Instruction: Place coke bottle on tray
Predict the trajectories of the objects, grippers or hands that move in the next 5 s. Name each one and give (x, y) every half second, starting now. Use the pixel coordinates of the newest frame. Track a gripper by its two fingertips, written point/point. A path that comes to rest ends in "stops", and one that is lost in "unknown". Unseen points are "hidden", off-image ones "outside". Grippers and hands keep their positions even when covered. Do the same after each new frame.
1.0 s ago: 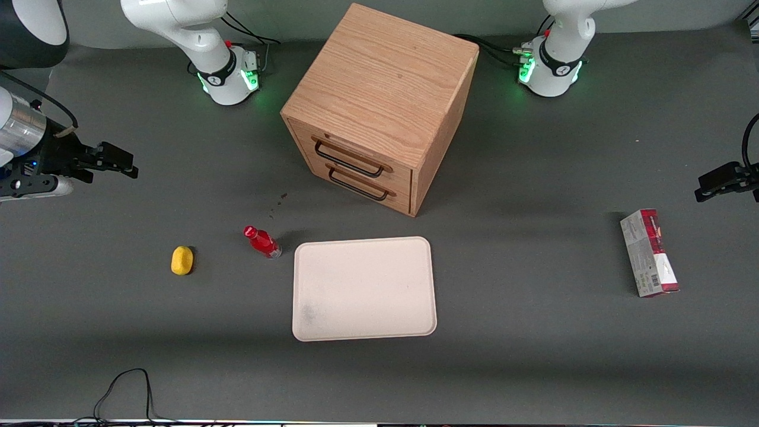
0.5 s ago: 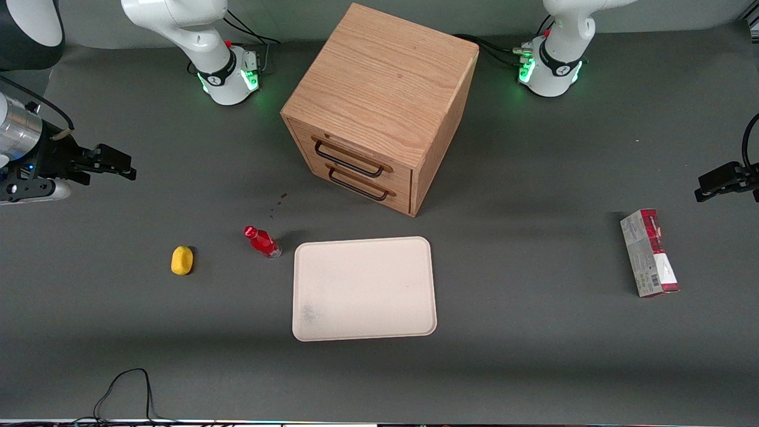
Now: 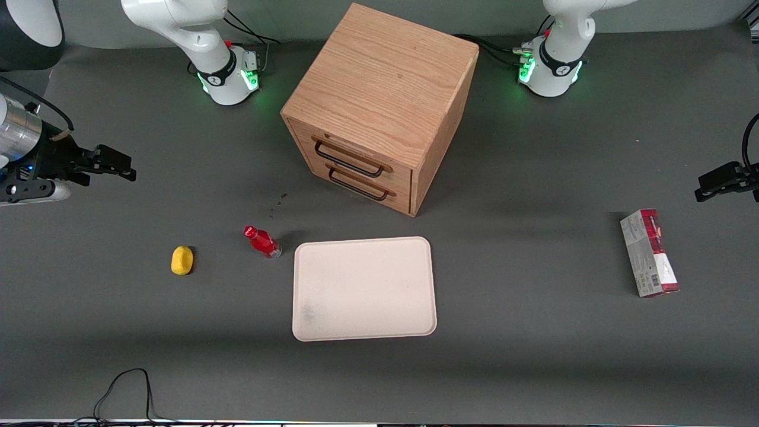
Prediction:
red coke bottle: (262, 242) (262, 242) (262, 242) (262, 242) (262, 242) (262, 242) (262, 242) (262, 242) (248, 238) (231, 243) (215, 254)
gripper: (92, 182)/(134, 177) (106, 191)/(150, 189) (168, 195)/(212, 196) (185, 201)/(227, 202) (228, 239)/(264, 240) (235, 236)/(270, 237) (236, 233)/(269, 234) (248, 233)/(260, 233) (241, 227)/(253, 227) (185, 213)/(200, 214) (180, 238)/(194, 240)

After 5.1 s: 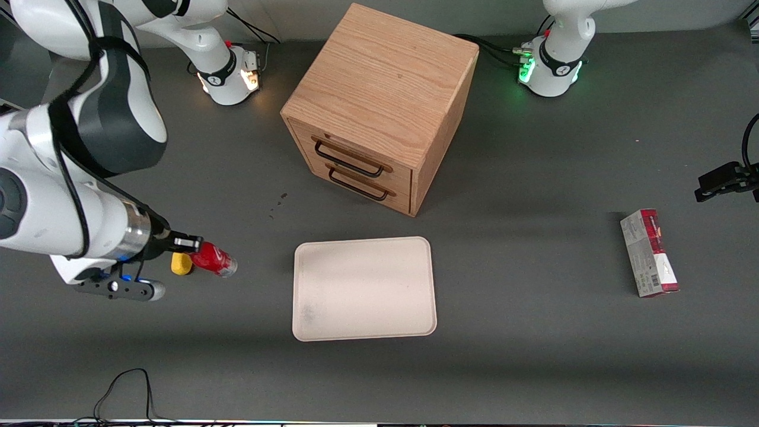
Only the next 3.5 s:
red coke bottle: (211, 257) (254, 292) (288, 311) (304, 311) stops
gripper: (186, 245)/(201, 247) (234, 279)/(247, 283) (273, 296)/(285, 301) (290, 297)/(301, 301) (293, 296)/(304, 301) (280, 291)/(313, 304) (275, 291)/(308, 304) (202, 259)/(242, 266)

